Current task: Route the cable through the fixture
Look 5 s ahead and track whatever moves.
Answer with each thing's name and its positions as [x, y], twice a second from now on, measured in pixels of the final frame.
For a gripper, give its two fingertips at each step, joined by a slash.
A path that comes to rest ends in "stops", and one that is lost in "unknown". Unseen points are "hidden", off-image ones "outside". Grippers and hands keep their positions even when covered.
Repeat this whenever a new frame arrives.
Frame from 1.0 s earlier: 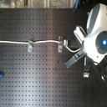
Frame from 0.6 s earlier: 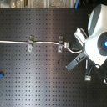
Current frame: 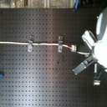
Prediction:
white cable: [47, 44] [49, 45] [47, 44] [46, 43] [45, 43] [45, 43] [44, 43] [44, 43] [44, 43] stops
robot's right gripper: [90, 52]/[89, 52] [94, 50]/[93, 49] [91, 51]/[91, 50] [88, 52]/[88, 51] [84, 51]/[84, 50] [84, 50]/[83, 49] [83, 50]/[83, 49] [84, 53]/[84, 52] [82, 52]/[81, 51] [80, 51]/[79, 50] [80, 50]/[80, 49]

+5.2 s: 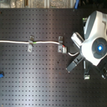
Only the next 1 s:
robot's right gripper: [80, 50]/[80, 49] [81, 51]/[80, 50] [82, 53]/[82, 52]

